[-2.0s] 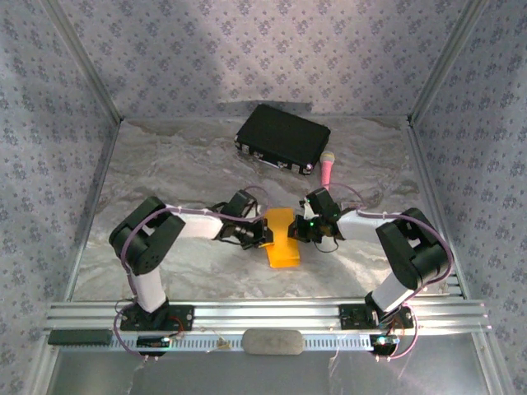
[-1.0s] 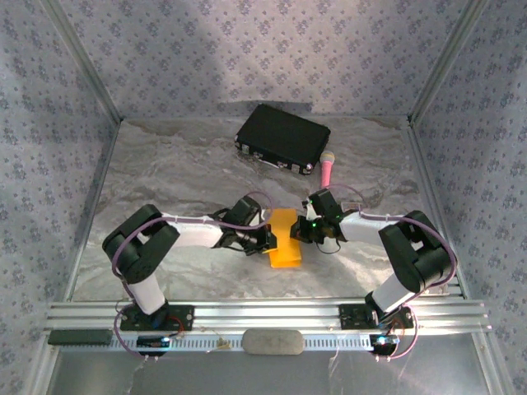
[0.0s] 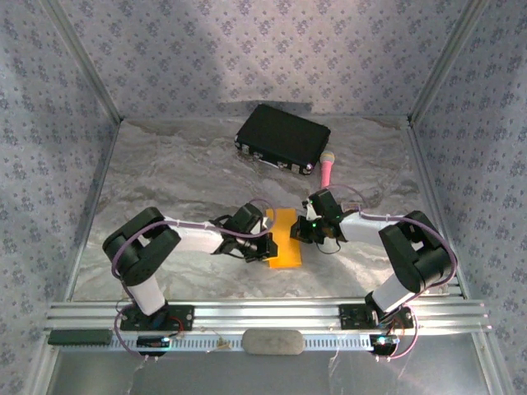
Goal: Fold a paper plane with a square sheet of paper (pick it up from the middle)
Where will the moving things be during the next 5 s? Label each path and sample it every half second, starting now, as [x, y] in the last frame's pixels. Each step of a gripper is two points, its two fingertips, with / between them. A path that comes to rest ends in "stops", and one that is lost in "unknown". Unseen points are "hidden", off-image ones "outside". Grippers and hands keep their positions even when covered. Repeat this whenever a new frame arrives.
robot's left gripper: [278, 255]/[278, 255] [273, 263]/[273, 263] [269, 270]/[269, 270] [271, 255]/[271, 255] [272, 250]/[272, 250] [276, 238]/[276, 238] [272, 241]/[272, 241] [272, 219]/[272, 219] stops
robot's right gripper: [292, 236]/[292, 236] [292, 236]/[292, 236] [292, 236]/[292, 236] [292, 236]/[292, 236] [292, 236]/[292, 236] [292, 236]/[292, 236] [292, 236]/[292, 236] [292, 236]/[292, 236] [291, 236]/[292, 236] [294, 246]/[304, 250] [297, 258]/[305, 262]

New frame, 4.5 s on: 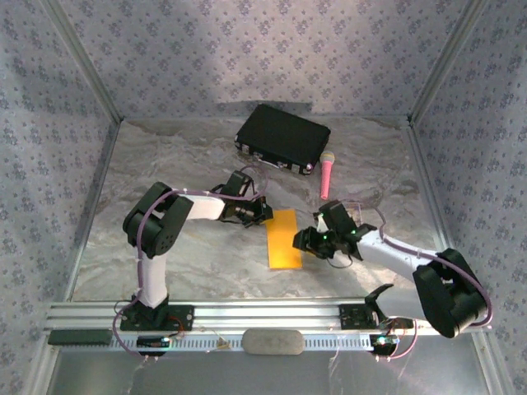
robot's left gripper: [273, 219]/[273, 219] [273, 219]/[273, 219] [273, 219]/[273, 219] [273, 219]/[273, 219] [273, 219]/[273, 219] [271, 218]/[275, 215] [256, 205]/[269, 200] [240, 213]/[254, 210] [228, 208]/[248, 208] [232, 216]/[249, 219] [265, 240]/[282, 261]
robot's right gripper: [294, 245]/[304, 249] [297, 258]/[305, 262] [296, 258]/[303, 262] [293, 251]/[300, 255] [290, 244]/[296, 247] [292, 246]/[294, 247] [289, 240]/[289, 240] [286, 234]/[289, 236] stops

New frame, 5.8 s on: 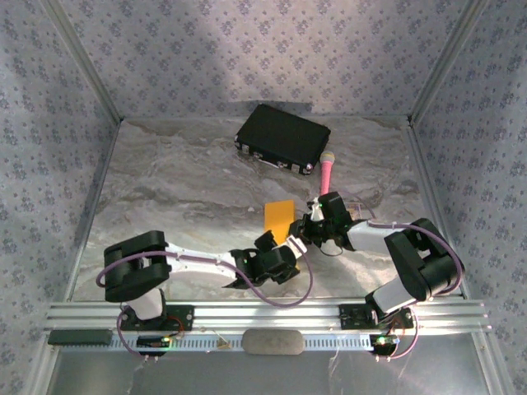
robot's left gripper: [275, 239]/[292, 263] [283, 242]/[291, 255] [286, 247]/[288, 250] [288, 242]/[288, 242] [290, 246]/[290, 246] [286, 243]/[287, 244] [282, 243]/[286, 245] [282, 245]/[283, 245] [280, 241]/[284, 243] [278, 240]/[282, 242] [278, 235]/[282, 237]
robot's right gripper: [287, 233]/[288, 234] [287, 233]/[288, 234] [287, 232]/[289, 233] [310, 221]/[316, 226] [309, 238]/[311, 240] [295, 243]/[296, 243] [291, 239]/[292, 239] [289, 240]/[290, 241] [286, 242]/[287, 242] [286, 237]/[286, 238] [286, 237]/[286, 238]

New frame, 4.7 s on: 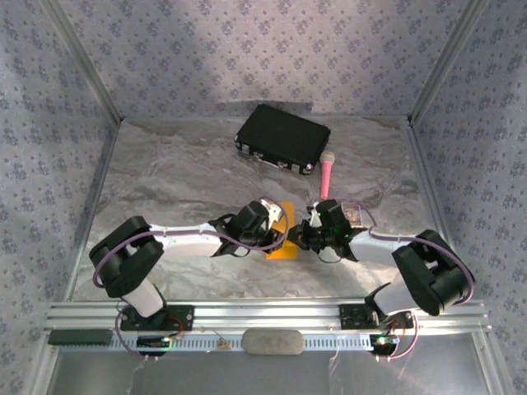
robot's right gripper: [286, 237]/[286, 238] [286, 237]/[287, 237] [287, 238]/[288, 239] [293, 248]/[294, 248] [296, 248]/[297, 248] [290, 247]/[290, 247] stops

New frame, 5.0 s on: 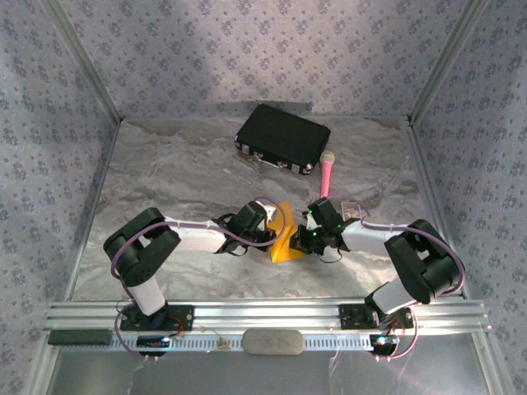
robot's right gripper: [290, 247]/[290, 247] [290, 246]/[291, 247] [290, 246]/[291, 246] [290, 246]/[291, 246] [290, 246]/[291, 246] [291, 246]/[291, 246] [291, 246]/[291, 246] [291, 246]/[291, 246] [291, 246]/[291, 246] [292, 239]/[293, 239] [281, 232]/[281, 233]

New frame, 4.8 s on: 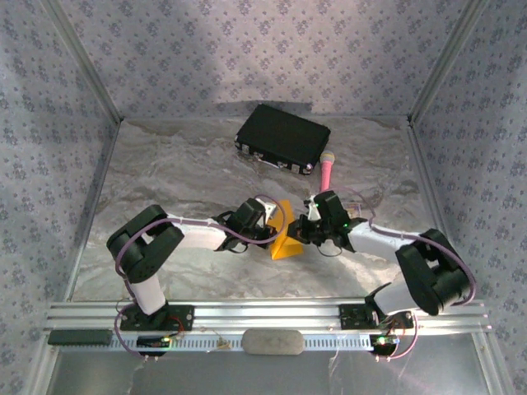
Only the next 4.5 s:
robot's left gripper: [274, 236]/[274, 236] [274, 235]/[274, 235] [275, 236]/[275, 236] [275, 236]/[275, 236] [275, 237]/[275, 237] [275, 238]/[275, 238] [275, 238]/[275, 238] [275, 238]/[275, 238] [275, 238]/[276, 238] [265, 227]/[272, 229]
robot's right gripper: [286, 233]/[286, 233] [278, 232]/[278, 232] [282, 238]/[282, 238] [286, 231]/[287, 231] [290, 224]/[290, 224] [295, 225]/[295, 225] [285, 233]/[285, 233] stops

